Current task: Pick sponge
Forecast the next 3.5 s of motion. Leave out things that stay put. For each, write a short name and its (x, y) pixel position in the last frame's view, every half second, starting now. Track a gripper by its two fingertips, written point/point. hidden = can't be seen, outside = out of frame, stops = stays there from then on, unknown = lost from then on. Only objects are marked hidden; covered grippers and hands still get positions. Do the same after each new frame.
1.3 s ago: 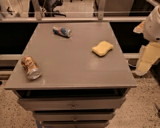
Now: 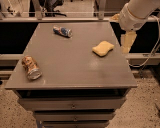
yellow sponge: (103, 48) (103, 48) (103, 48) (102, 48) (100, 47) (98, 45) (94, 41) (90, 36)
robot gripper: (109, 20)/(124, 54) (100, 24)/(119, 52) (96, 29)/(117, 52) (95, 32)/(115, 52) (97, 35)/(111, 49) (98, 38)/(107, 47) (96, 37)/(102, 44) (93, 33)/(98, 41)

